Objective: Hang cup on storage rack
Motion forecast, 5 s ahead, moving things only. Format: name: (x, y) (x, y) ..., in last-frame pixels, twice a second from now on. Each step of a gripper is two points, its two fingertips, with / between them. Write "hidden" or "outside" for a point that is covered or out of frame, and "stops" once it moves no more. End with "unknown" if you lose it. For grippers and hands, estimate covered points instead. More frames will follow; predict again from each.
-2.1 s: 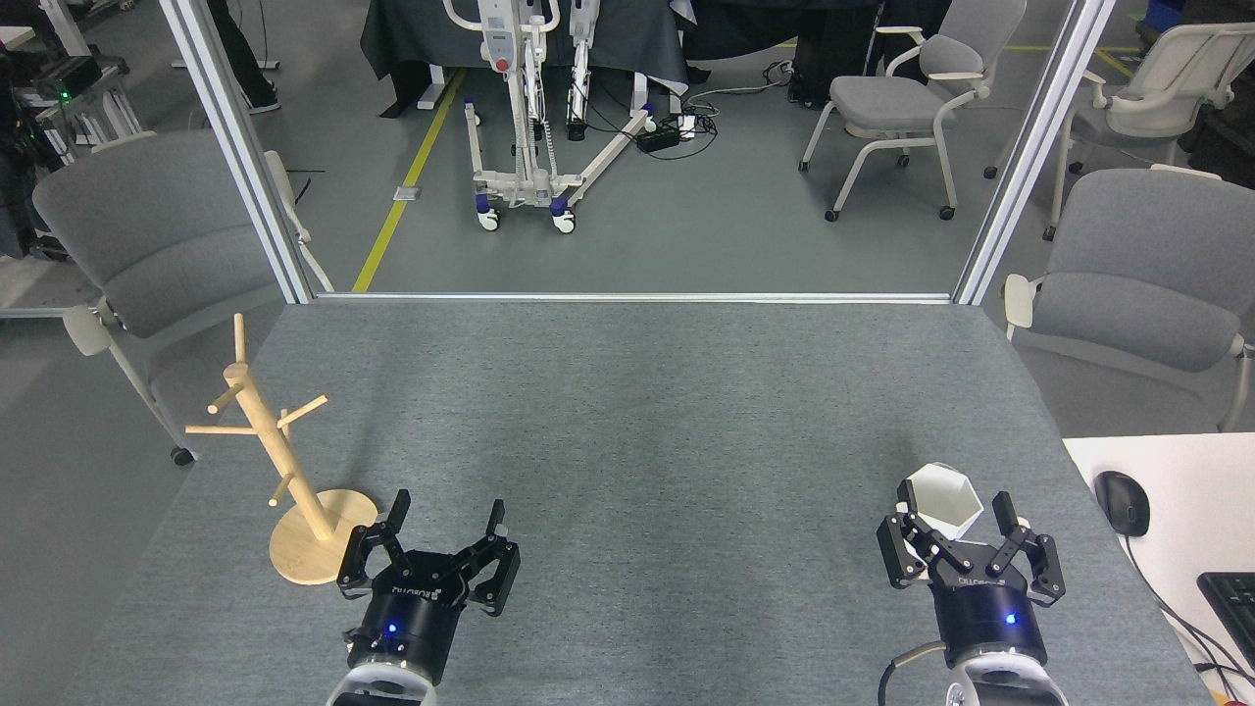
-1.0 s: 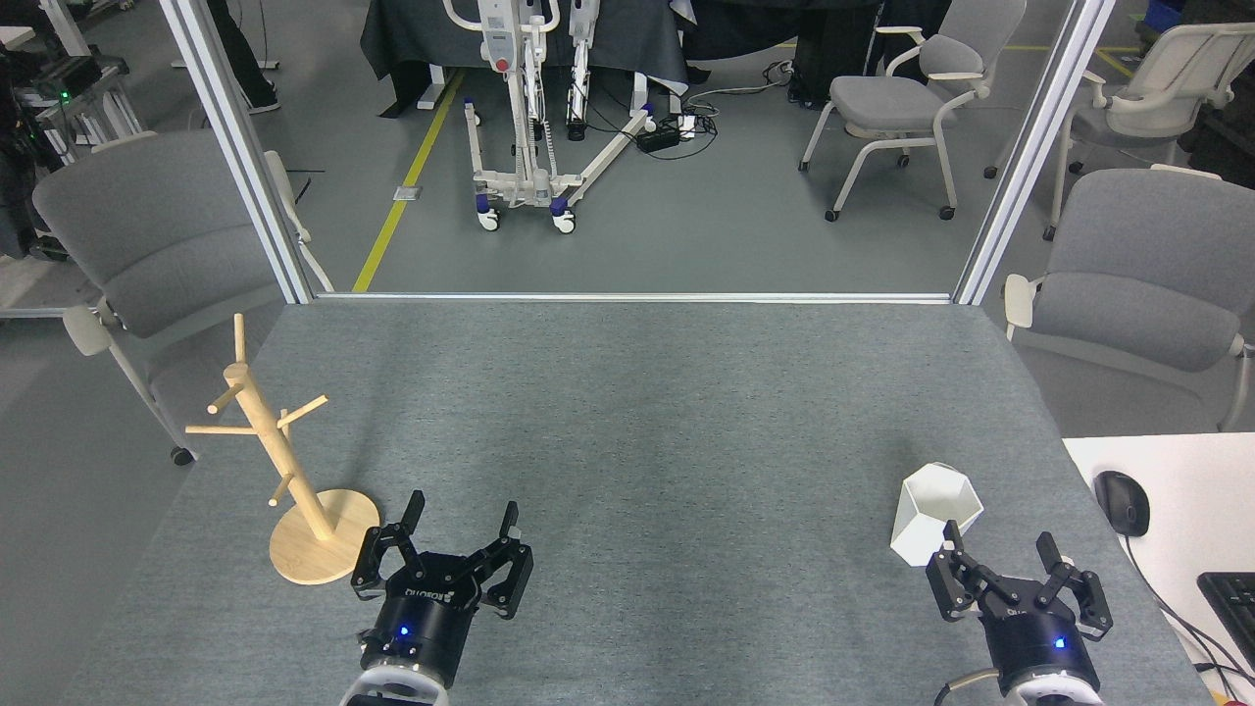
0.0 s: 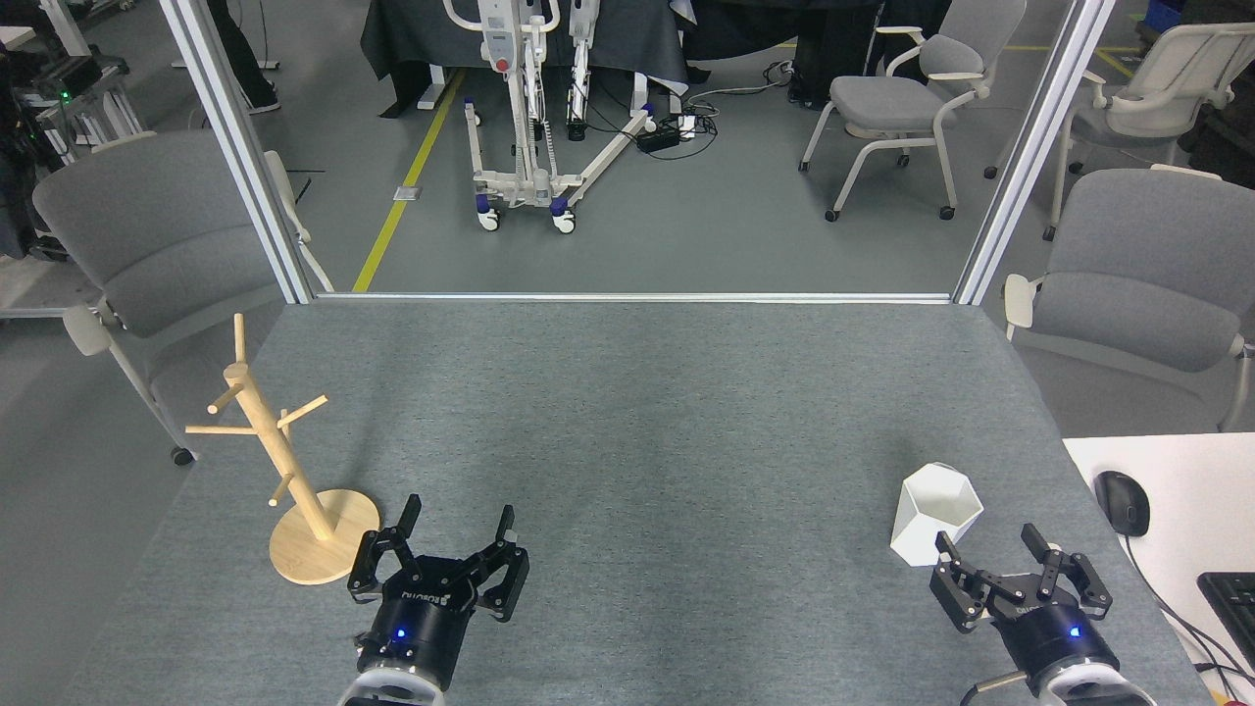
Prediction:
robot's right gripper: (1019, 533)/(941, 544) (1012, 530)/(937, 543) (999, 524)/(925, 536) (987, 518)/(915, 530) (981, 516)/(909, 527) (978, 513)/(907, 524) (976, 508)/(905, 518) stops

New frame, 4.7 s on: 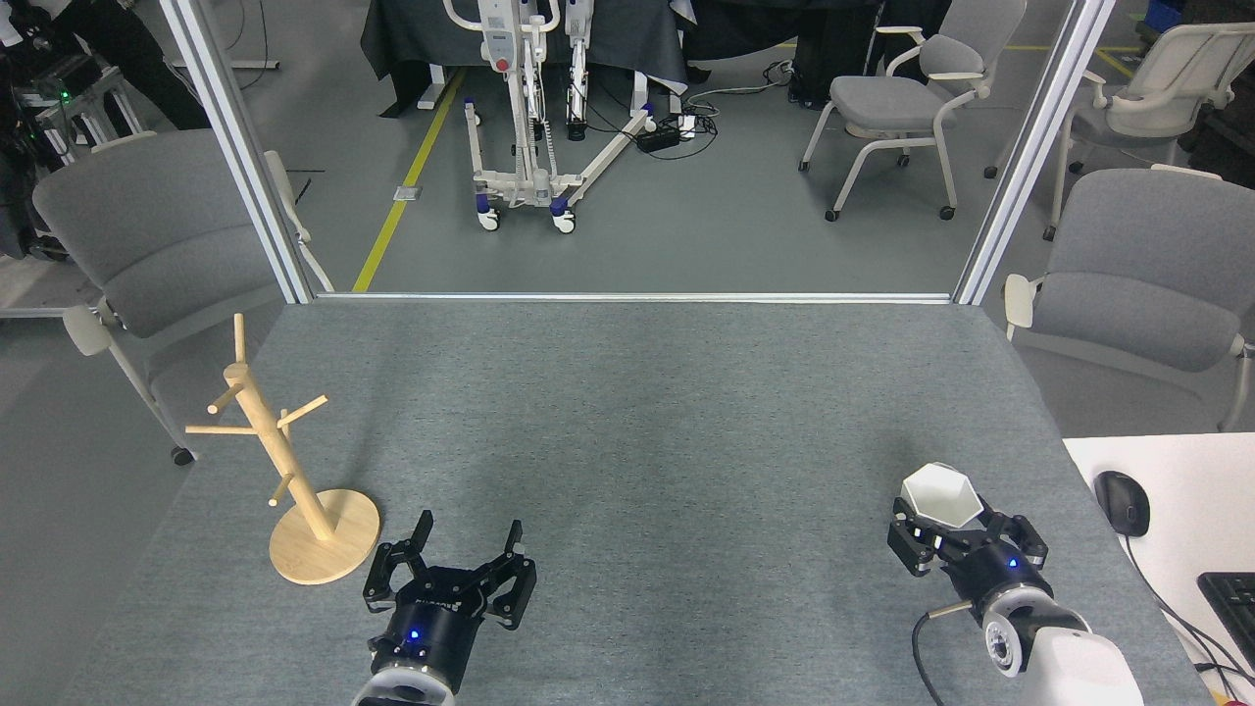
white hexagonal cup: (935, 514) (934, 513) (933, 511) (933, 504) (937, 457) (894, 415) (845, 420) (822, 409) (785, 407) (735, 423) (715, 426)
robot's left gripper: (421, 508)/(503, 514) (421, 507)/(504, 513) (422, 508)/(504, 514) (422, 510)/(504, 516) (421, 500)/(504, 508) (503, 460)/(584, 499) (620, 447)/(690, 509) (684, 482)/(743, 554) (670, 432)/(729, 497) (674, 415)/(731, 481) (686, 413)/(741, 482)
robot's right gripper: (968, 503)/(899, 510) (971, 504)/(901, 508) (963, 486)/(896, 490) (927, 480)/(916, 481) (938, 426)/(938, 426) (903, 374)/(903, 374) (839, 405)/(839, 405) (832, 360)/(832, 360) (778, 382)/(778, 382) (733, 400)/(733, 400) (709, 403)/(709, 403)

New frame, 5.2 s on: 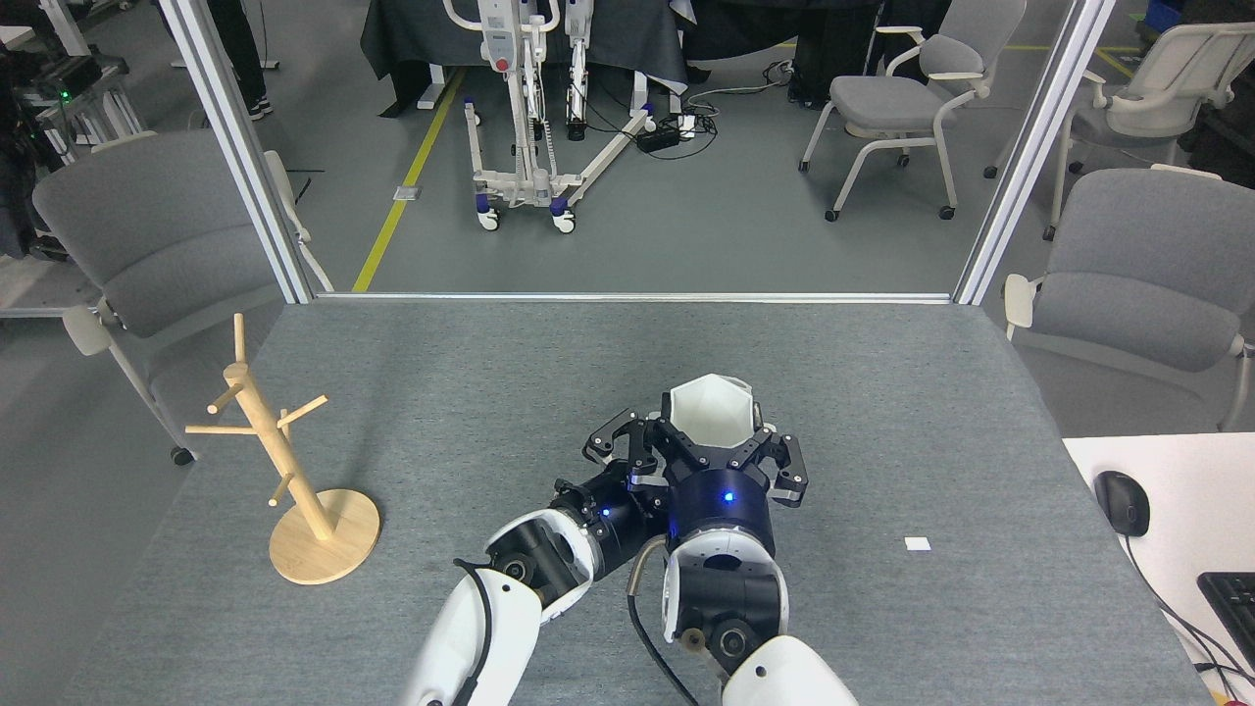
white hexagonal cup: (710, 428) (704, 439) (704, 439) (697, 441) (694, 448) (705, 464) (593, 526) (349, 610) (147, 579) (85, 498) (105, 474)
robot's left gripper: (689, 413)/(741, 476) (720, 440)/(720, 440) (714, 444)/(714, 444) (709, 447)/(709, 447) (706, 456)/(706, 456) (709, 467)/(709, 467) (639, 523)/(639, 523) (393, 602)/(393, 602) (100, 570)/(100, 570) (92, 490)/(92, 490) (113, 469)/(113, 469)
robot's right gripper: (704, 405)/(704, 405) (696, 414)/(696, 414) (744, 431)/(650, 417) (729, 426)/(634, 415) (727, 434)/(632, 425) (723, 397)/(620, 397) (894, 355)/(797, 340) (1001, 498)/(915, 501) (1014, 497)/(926, 497) (1009, 488)/(923, 487) (1007, 479)/(922, 477)

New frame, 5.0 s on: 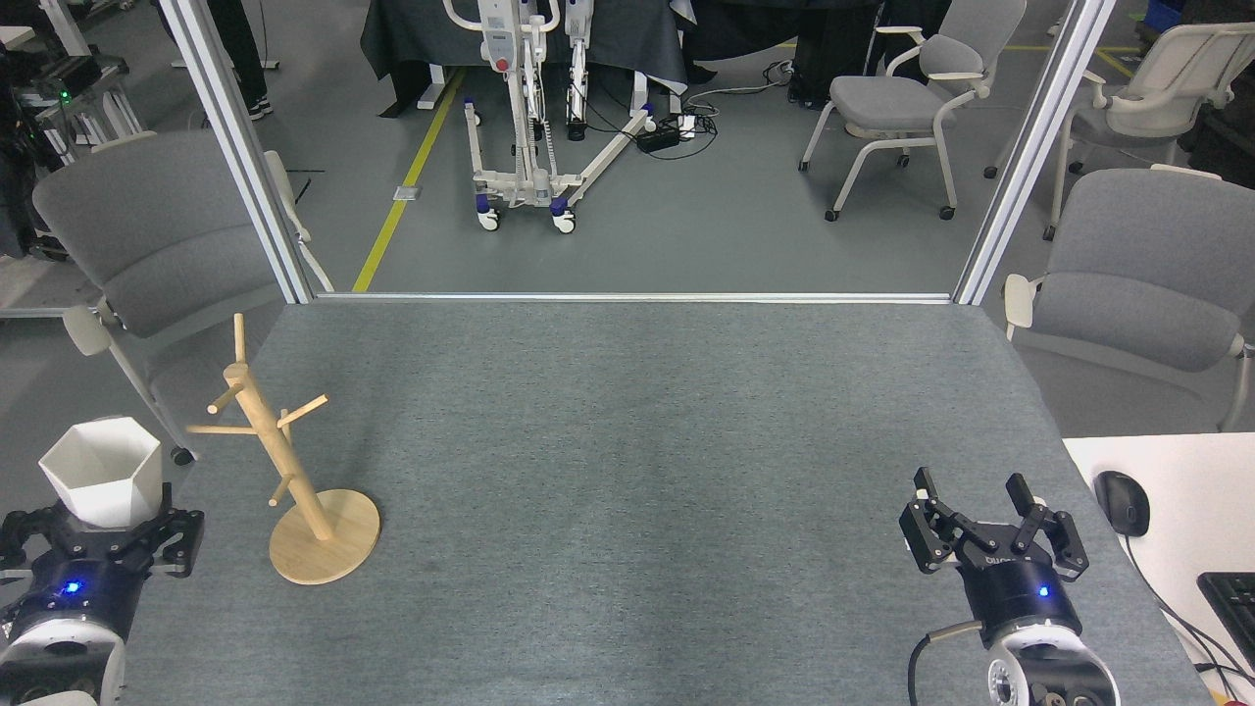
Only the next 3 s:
white hexagonal cup: (104, 475) (157, 461) (193, 459) (214, 466) (227, 472) (227, 482) (227, 482)
robot's left gripper: (112, 470)/(112, 470) (161, 458)/(161, 458) (194, 457)/(194, 457) (159, 464)/(251, 479) (164, 486)/(255, 499) (163, 539)/(254, 550) (345, 541)/(425, 547)
robot's right gripper: (1007, 479)/(922, 478) (1005, 473)/(920, 470) (1006, 475)/(921, 472) (1006, 476)/(921, 473) (1001, 485)/(918, 481) (990, 492)/(908, 489) (936, 475)/(854, 479)

